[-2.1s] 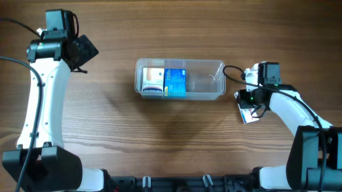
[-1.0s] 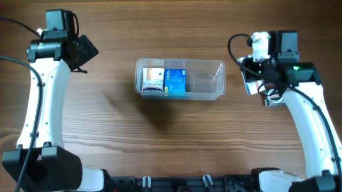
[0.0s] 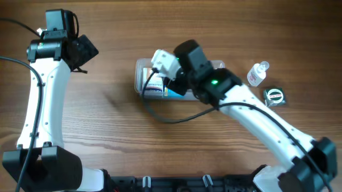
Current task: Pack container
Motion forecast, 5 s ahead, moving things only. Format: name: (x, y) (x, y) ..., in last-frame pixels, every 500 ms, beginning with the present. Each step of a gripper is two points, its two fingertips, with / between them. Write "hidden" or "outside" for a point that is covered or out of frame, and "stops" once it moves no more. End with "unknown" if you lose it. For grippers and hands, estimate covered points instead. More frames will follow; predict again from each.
white Panadol box: (174, 77) (169, 80) (165, 82) (162, 84) stops
right gripper: (170, 84)/(177, 71) (166, 86)/(172, 73) (162, 89)/(167, 75) (160, 91)/(164, 76) (161, 89)/(167, 72) (181, 80)/(192, 67) (227, 72)/(244, 67) (254, 67)/(274, 68) (251, 69)/(270, 73) (250, 69)/(267, 74) (252, 70)/(264, 76)

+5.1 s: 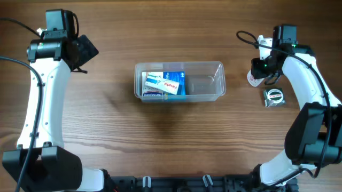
small white bottle: (258, 74) (257, 74) (257, 68) (255, 52) (208, 58) (196, 72) (194, 75) (192, 74) stops
right gripper: (252, 70)/(264, 76) (252, 70)/(263, 76) (252, 63)/(263, 70) (253, 47)/(263, 55) (206, 53)/(216, 60) (190, 70)/(201, 70) (189, 73)/(200, 73) (187, 72)/(198, 72) (186, 72)/(197, 72) (184, 72)/(198, 72) (212, 66)/(230, 65)

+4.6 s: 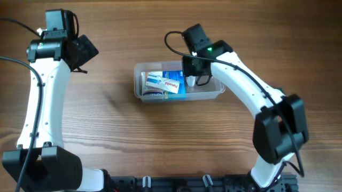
small green box with round white label: (274, 97) (274, 97) (274, 97) (274, 97) (274, 97) (274, 97) (274, 97) (273, 95) (273, 93) (273, 91) (272, 88)
right gripper: (184, 71)/(199, 71) (220, 65)/(238, 63) (264, 71)/(283, 81) (260, 87)/(284, 106) (263, 86)/(278, 110) (266, 83)/(276, 109) (268, 83)/(276, 108) (270, 85)/(275, 105) (269, 85)/(276, 101) (268, 83)/(278, 98) (266, 82)/(279, 94)

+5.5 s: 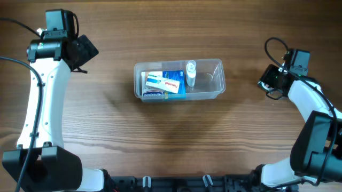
small green box with round white label: (269, 83) (265, 81) (263, 82) (261, 85) (261, 87) (256, 78) (243, 71) (229, 74) (215, 77) (208, 79) (207, 80)
right gripper: (261, 79)/(277, 87) (257, 78)/(274, 84) (255, 78)/(272, 85) (253, 82)/(270, 88) (253, 84)/(270, 90) (248, 75)/(264, 80) (235, 69)/(252, 72) (220, 73)/(238, 74) (206, 77)/(223, 77) (199, 79)/(216, 78) (199, 80)/(216, 79)

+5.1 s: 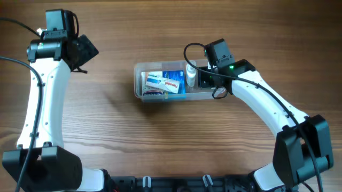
right gripper: (199, 80)/(216, 79) (199, 80)/(216, 79) (197, 82)/(214, 82) (196, 83)/(216, 83) (207, 84)/(231, 86) (223, 94)/(253, 95) (257, 135)/(294, 125) (263, 152)/(300, 142) (269, 138)/(308, 128) (256, 120)/(294, 111) (244, 102)/(281, 94)

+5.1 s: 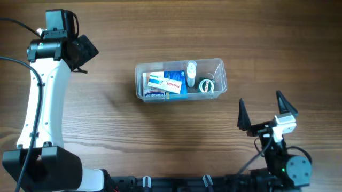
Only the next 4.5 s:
left gripper: (65, 66)/(88, 49) (65, 66)/(88, 49) (65, 66)/(88, 49) (55, 68)/(79, 51) (39, 72)/(63, 53) (22, 76)/(47, 56) (26, 94)/(51, 76) (35, 117)/(60, 100) (44, 140)/(69, 124) (69, 107)/(95, 101)
right gripper: (241, 98)/(278, 90) (234, 99)/(268, 91) (231, 101)/(264, 93) stops

